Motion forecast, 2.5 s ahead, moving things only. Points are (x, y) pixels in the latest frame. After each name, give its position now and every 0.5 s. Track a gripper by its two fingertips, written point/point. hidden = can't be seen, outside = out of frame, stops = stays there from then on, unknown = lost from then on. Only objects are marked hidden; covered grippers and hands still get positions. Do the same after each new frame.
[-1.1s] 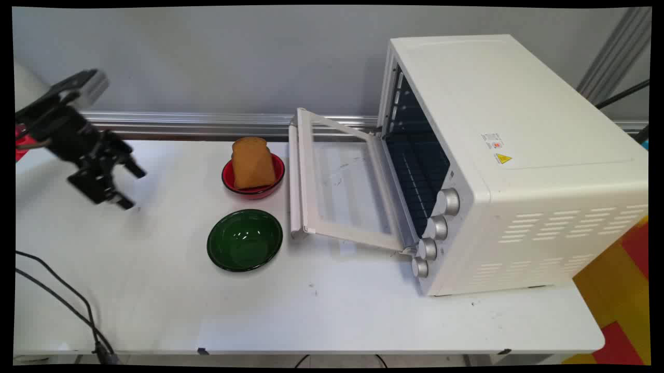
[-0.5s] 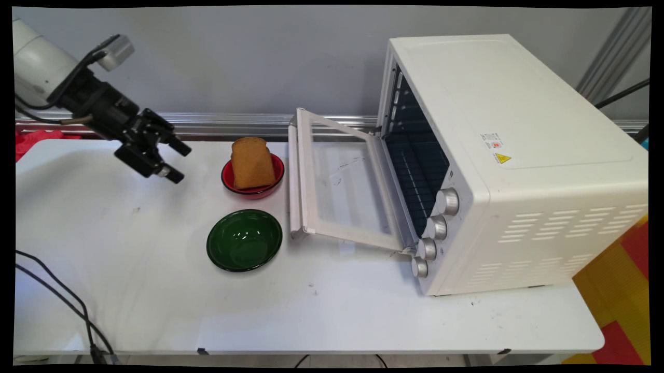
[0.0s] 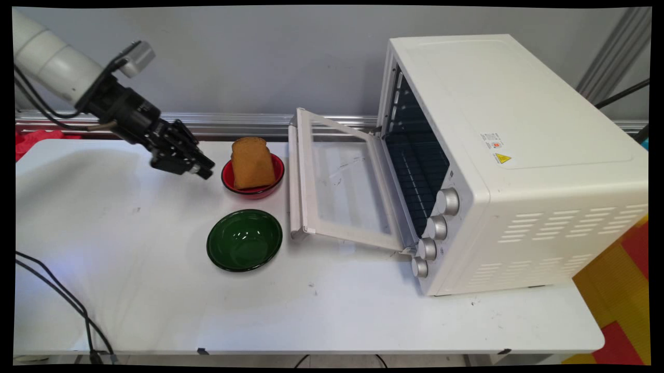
black robot gripper: (213, 165)/(209, 176) (237, 175)/(235, 179) (261, 186)/(259, 190) (280, 189)/(278, 193) (288, 180)/(286, 184) (297, 172)/(295, 176)

